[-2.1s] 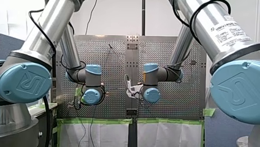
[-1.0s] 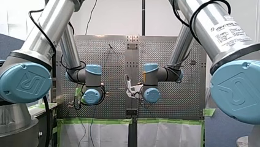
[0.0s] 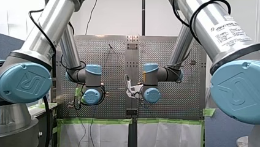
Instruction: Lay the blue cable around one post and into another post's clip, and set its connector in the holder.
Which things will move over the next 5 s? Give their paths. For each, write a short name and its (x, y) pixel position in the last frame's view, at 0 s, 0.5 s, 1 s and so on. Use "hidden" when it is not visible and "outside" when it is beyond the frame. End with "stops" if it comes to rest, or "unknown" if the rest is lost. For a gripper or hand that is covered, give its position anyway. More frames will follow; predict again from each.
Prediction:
blue cable: (96, 106) (97, 106) (97, 106) (101, 108) (101, 108) (100, 106) (97, 103) (103, 99) (99, 93) (96, 88) (96, 84)
robot's left gripper: (102, 89) (102, 90) (102, 90) (106, 92) (105, 95) (105, 89) (103, 84) (107, 69) (101, 54) (97, 48) (97, 43)
robot's right gripper: (141, 87) (141, 87) (141, 87) (139, 85) (139, 84) (140, 79) (144, 65) (144, 57) (145, 44) (144, 35) (141, 35)

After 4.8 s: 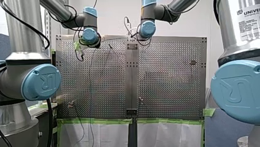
blue cable: (94, 85) (98, 83) (98, 82) (98, 82) (99, 85) (100, 87) (101, 89) (104, 89) (109, 89) (115, 89) (116, 89)
robot's left gripper: (97, 44) (99, 41) (99, 39) (101, 37) (99, 42) (100, 49) (101, 52) stops
robot's right gripper: (142, 36) (141, 29) (142, 28) (144, 32) (149, 35) (153, 43) (156, 57) (162, 70) (165, 90) (171, 109) (176, 129)

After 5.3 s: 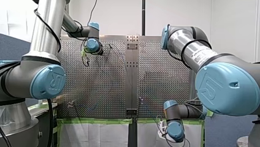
robot's right gripper: (179, 136) (180, 142) (179, 127) (178, 113) (175, 96) (172, 86) (171, 97) (170, 100) stops

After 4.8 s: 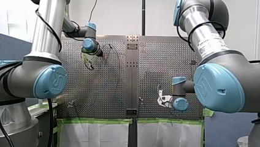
robot's left gripper: (101, 54) (100, 51) (102, 48) (100, 53) (99, 53) (104, 72) (104, 83) (112, 91) (121, 94) (132, 96) (131, 98)
robot's right gripper: (170, 100) (170, 100) (170, 100) (170, 100) (172, 101) (174, 97) (171, 90) (167, 90) (165, 90) (163, 90) (162, 90)

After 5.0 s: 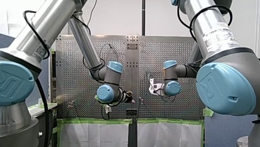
robot's left gripper: (131, 98) (127, 92) (124, 73) (112, 52) (106, 33) (105, 24) (106, 27) (105, 29) (104, 33) (99, 37) (95, 40)

